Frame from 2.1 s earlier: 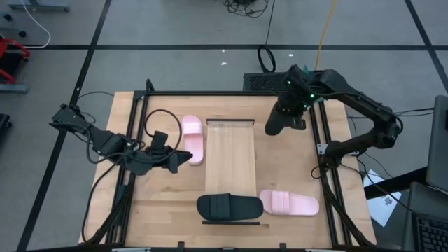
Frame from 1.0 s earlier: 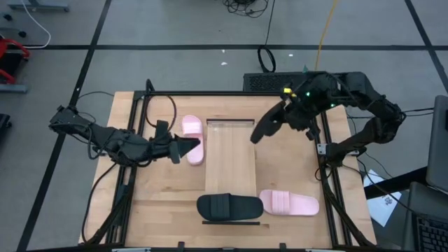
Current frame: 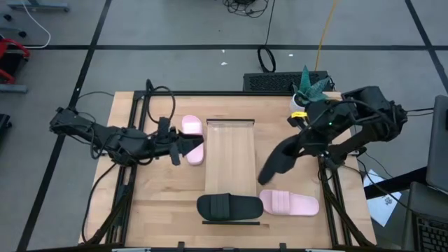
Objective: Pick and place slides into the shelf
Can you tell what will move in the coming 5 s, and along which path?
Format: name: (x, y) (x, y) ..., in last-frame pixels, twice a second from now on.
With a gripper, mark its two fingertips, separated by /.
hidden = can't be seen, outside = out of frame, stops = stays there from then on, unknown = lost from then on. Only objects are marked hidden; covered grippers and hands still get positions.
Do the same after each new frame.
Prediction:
black slide sandal: (281, 158) (267, 141) (252, 124) (242, 118) (233, 111) (225, 107) (226, 108) stops
robot's left gripper: (203, 137)/(204, 140) (219, 138)/(219, 142) (219, 126)/(219, 131) (217, 125)/(218, 132) (212, 121)/(215, 128) (206, 113)/(210, 120) (215, 114)/(219, 122) (215, 111)/(219, 118) (211, 110)/(216, 117) (214, 107)/(218, 114) (218, 105)/(221, 110)
robot's right gripper: (292, 158)/(292, 158) (279, 140)/(279, 140) (264, 124)/(264, 124) (255, 110)/(255, 110) (240, 107)/(240, 107) (240, 107)/(240, 107) (235, 110)/(234, 110) (237, 111)/(237, 111) (237, 111)/(237, 111) (237, 115)/(237, 115) (236, 117)/(236, 117)

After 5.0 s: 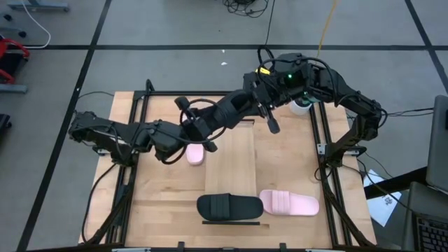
black slide sandal: (227, 111) (227, 107) (228, 110) (221, 97) (211, 77) (203, 68) (203, 67) (204, 67) (212, 69) (221, 71) (224, 73)
robot's left gripper: (218, 105)/(221, 110) (219, 105)/(219, 105) (219, 105)/(219, 105) (213, 95)/(213, 95) (197, 70)/(197, 70) (189, 62)/(189, 62) (182, 60)/(182, 60) (193, 64)/(193, 64) (204, 67)/(204, 67) (209, 68)/(209, 68) (216, 71)/(216, 71)
robot's right gripper: (236, 117)/(236, 117) (232, 113)/(232, 112) (241, 110)/(240, 101) (260, 105)/(258, 94) (263, 119)/(260, 109) (245, 129)/(243, 119) (240, 118)/(240, 107) (236, 103)/(240, 93) (237, 96)/(241, 87) (235, 91)/(239, 82) (234, 85)/(238, 77)

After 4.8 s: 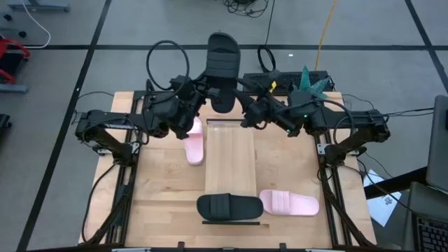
black slide sandal: (223, 72) (227, 75) (230, 75) (231, 74) (233, 75) (237, 76) (238, 111) (245, 146) (245, 156) (238, 159) (232, 163)
robot's left gripper: (211, 69)/(211, 69) (218, 72)/(218, 72) (219, 72)/(219, 72) (220, 72)/(220, 72) (224, 75)/(225, 76) (225, 99)/(229, 103) (190, 120)/(195, 124) (189, 125)/(194, 129) (185, 130)/(190, 134) (161, 114)/(166, 119) (153, 108)/(158, 113)
robot's right gripper: (233, 87)/(237, 79) (235, 82)/(239, 74) (239, 77)/(241, 72) (240, 75)/(242, 71) (244, 71)/(244, 71) (248, 68)/(248, 68) (238, 107)/(238, 107) (249, 136)/(249, 136) (241, 141)/(241, 141) (238, 143)/(238, 143) (227, 149)/(227, 149)

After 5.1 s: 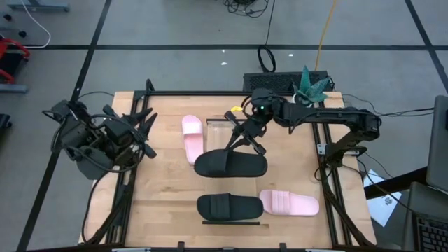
black slide sandal: (230, 164) (228, 169) (227, 174) (229, 177) (230, 178) stops
robot's right gripper: (226, 150)/(226, 150) (220, 153)/(220, 153) (222, 165)/(222, 165) (224, 169)/(224, 169) (224, 169)/(224, 169) (224, 169)/(224, 169) (223, 170)/(223, 170) (224, 173)/(224, 173) (223, 170)/(223, 170) (225, 170)/(225, 170) (227, 174)/(227, 174)

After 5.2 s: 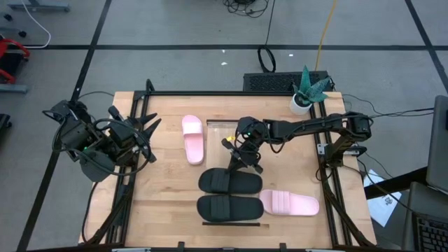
robot's left gripper: (158, 114)/(162, 119) (159, 115)/(163, 120) (159, 116)/(163, 120) (160, 116)/(164, 121) (160, 117)/(164, 121) (160, 117)/(164, 121) (160, 117)/(164, 122) (162, 116)/(165, 120) (171, 128)/(174, 131) (181, 128)/(184, 131) (182, 115)/(184, 117)
robot's right gripper: (228, 175)/(228, 174) (229, 175)/(227, 174) (230, 176)/(226, 173) (230, 175)/(224, 170) (230, 175)/(224, 170) (233, 176)/(228, 172) (235, 167)/(231, 161) (260, 139)/(260, 130) (262, 129)/(263, 120) stops

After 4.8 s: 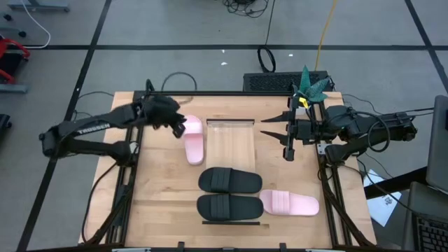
robot's left gripper: (183, 118)/(186, 120) (185, 119)/(186, 120) (186, 119)/(187, 120) (188, 121)/(189, 122) (188, 121)/(189, 122) (187, 123)/(188, 124) (188, 123)/(189, 124) (188, 124)/(189, 126) (190, 129)/(191, 130) (190, 131)/(190, 132) (188, 134)/(189, 135)
robot's right gripper: (261, 130)/(262, 121) (262, 130)/(262, 121) (262, 120)/(264, 112) stops

